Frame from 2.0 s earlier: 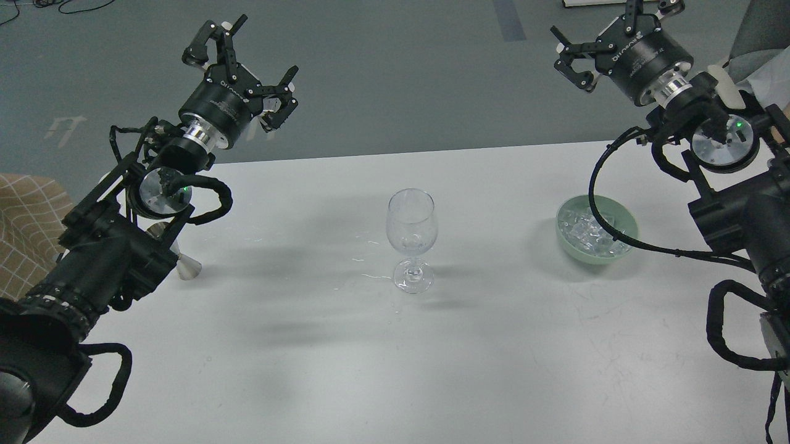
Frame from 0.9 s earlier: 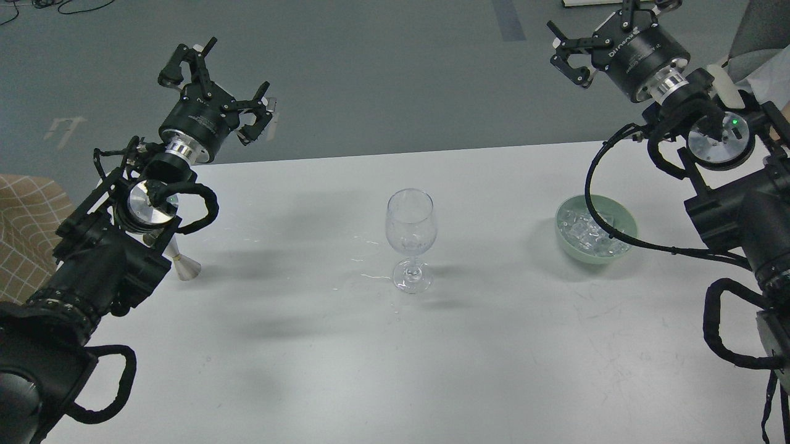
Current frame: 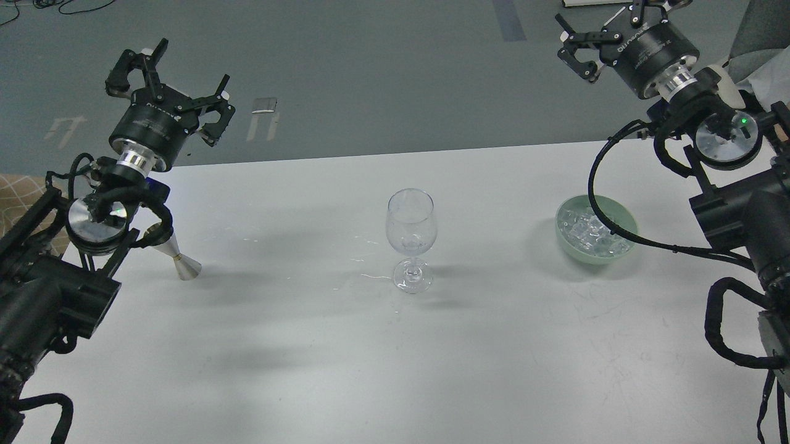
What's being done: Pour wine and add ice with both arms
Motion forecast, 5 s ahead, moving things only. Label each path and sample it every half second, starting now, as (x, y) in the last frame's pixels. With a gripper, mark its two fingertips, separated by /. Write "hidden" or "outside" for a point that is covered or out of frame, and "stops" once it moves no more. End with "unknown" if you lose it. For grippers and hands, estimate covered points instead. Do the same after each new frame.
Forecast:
steel jigger: (173, 250) (173, 250) (173, 250) (173, 250) (173, 250) (173, 250) (173, 250) (173, 250) (174, 241) (175, 231) (186, 205)
robot's left gripper: (162, 46)/(221, 79) (100, 136)/(155, 159) (77, 256)/(126, 264) (123, 262)/(160, 268) (138, 264)/(172, 268) (146, 262)/(179, 266) (160, 250)/(190, 255) (162, 244)/(184, 248) (164, 239)/(177, 242) (168, 226)/(172, 227) (192, 192)/(192, 192)
robot's right gripper: outside/(563, 13) outside/(574, 11) outside/(577, 31) outside/(594, 44) outside/(594, 46) outside/(598, 47) (656, 1)/(598, 50) (659, 4)/(602, 52) (669, 11)/(612, 59) (677, 6)/(619, 55) (688, 3)/(628, 53)

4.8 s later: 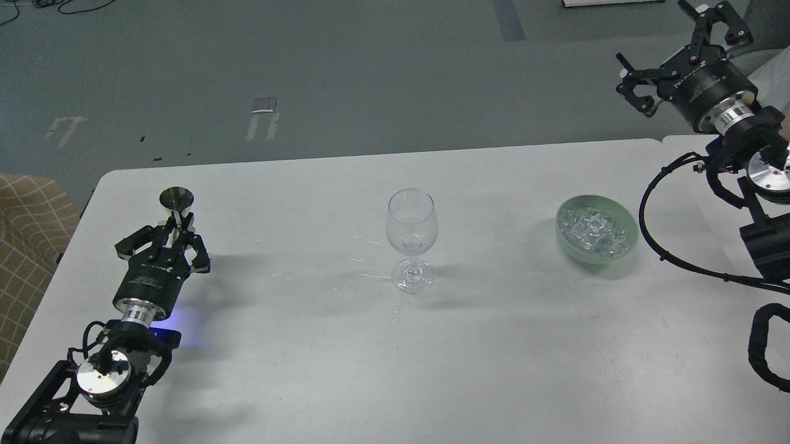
steel jigger: (179, 218) (198, 181) (251, 161) (296, 167) (319, 172) (339, 164) (350, 166) (357, 162) (363, 163) (369, 165) (374, 162)
robot's left gripper: (181, 210)/(183, 211) (201, 169)/(201, 169) (249, 153)/(249, 153) (311, 160)/(311, 160) (332, 164)/(332, 164) (349, 155)/(349, 155) (358, 160)/(358, 160) (363, 157)/(363, 157) (366, 159)/(366, 159) (370, 157)/(370, 157) (374, 149)/(374, 149)
robot's right gripper: (683, 4)/(624, 54) (701, 4)/(640, 54) (704, 7)/(643, 57) (710, 17)/(650, 67) (705, 17)/(646, 67) (706, 17)/(646, 66) (707, 17)/(647, 66) (706, 17)/(646, 66) (710, 14)/(650, 63) stops

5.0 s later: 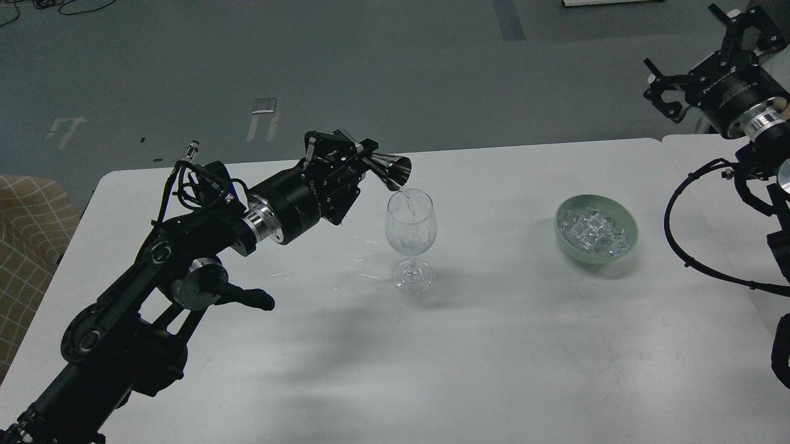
steel jigger: (374, 162) (370, 143) (370, 134) (370, 124) (276, 119) (198, 156) (206, 199) (212, 221) (212, 218) (214, 208) (211, 204)
robot's left gripper: (374, 149)/(374, 149) (372, 130)/(372, 130) (373, 122)/(373, 122) (381, 114)/(381, 114) (289, 94)/(289, 94) (191, 159)/(191, 159) (200, 211)/(200, 211) (210, 213)/(215, 214) (209, 214)/(216, 217) (214, 201)/(220, 202) (206, 199)/(212, 200)
robot's right gripper: (713, 9)/(651, 59) (714, 7)/(652, 57) (716, 4)/(653, 55) (719, 0)/(656, 52) outside/(669, 49) outside/(686, 47) outside/(690, 48) outside/(686, 51) outside/(686, 46) stops

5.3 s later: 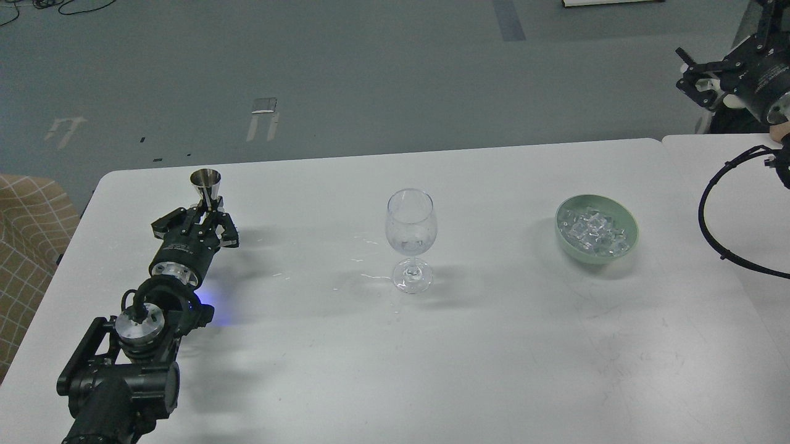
robot's left gripper: (208, 197)/(216, 198) (201, 200)/(220, 202) (198, 198)/(224, 201) (183, 187)/(231, 193) (124, 125)/(185, 143) (154, 52)/(202, 101) (192, 61)/(232, 111) (158, 42)/(209, 90) (157, 47)/(208, 94) (164, 56)/(214, 102) (156, 56)/(207, 101)
robot's right gripper: outside/(685, 48) outside/(684, 48) outside/(684, 49) outside/(684, 49) outside/(688, 36) outside/(683, 62) (641, 62)/(665, 95) (598, 159)/(635, 158) (588, 214)/(618, 207) (588, 223)/(615, 216) (582, 227)/(601, 223)

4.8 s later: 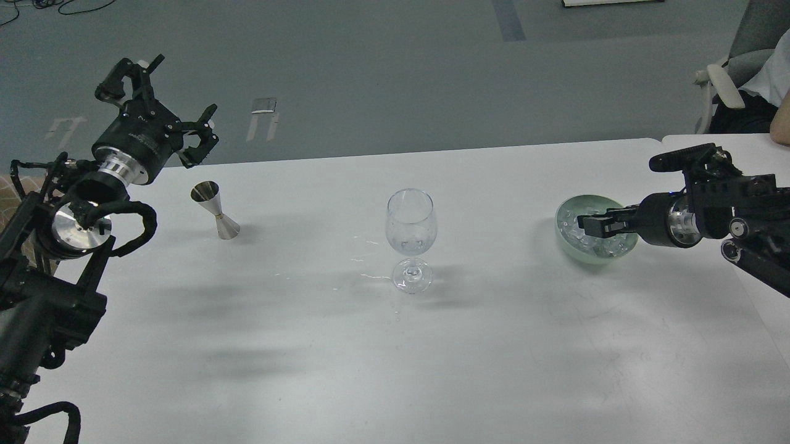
clear ice cube: (591, 227) (591, 227) (590, 215) (552, 149) (475, 125) (385, 171) (404, 167) (406, 174) (412, 183) (412, 238) (412, 241)
robot's left gripper: (159, 57)/(209, 103) (154, 55)/(206, 100) (151, 56)/(202, 101) (148, 55)/(199, 100) (144, 53)/(196, 99) (129, 58)/(183, 102) (127, 58)/(181, 102) (120, 53)/(176, 98) (113, 51)/(169, 96) stops
robot's right gripper: (582, 225)/(604, 220) (588, 236)/(597, 233) (584, 224)/(593, 222) (566, 146)/(575, 143) (458, 136)/(468, 131) (364, 193)/(374, 186) (387, 186)/(397, 178) (393, 193)/(404, 184) (396, 195)/(414, 180) (387, 176)/(429, 145) (436, 9)/(483, 11)

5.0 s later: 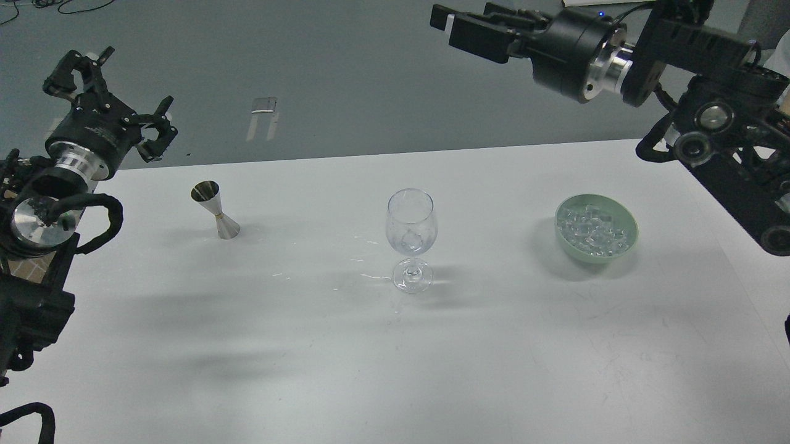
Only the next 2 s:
robot's left gripper: (106, 49)/(163, 94) (109, 57)/(164, 101) (117, 11)/(181, 57) (124, 13)/(190, 58) (142, 23)/(205, 68)
robot's right gripper: (430, 25)/(478, 20) outside outside outside outside

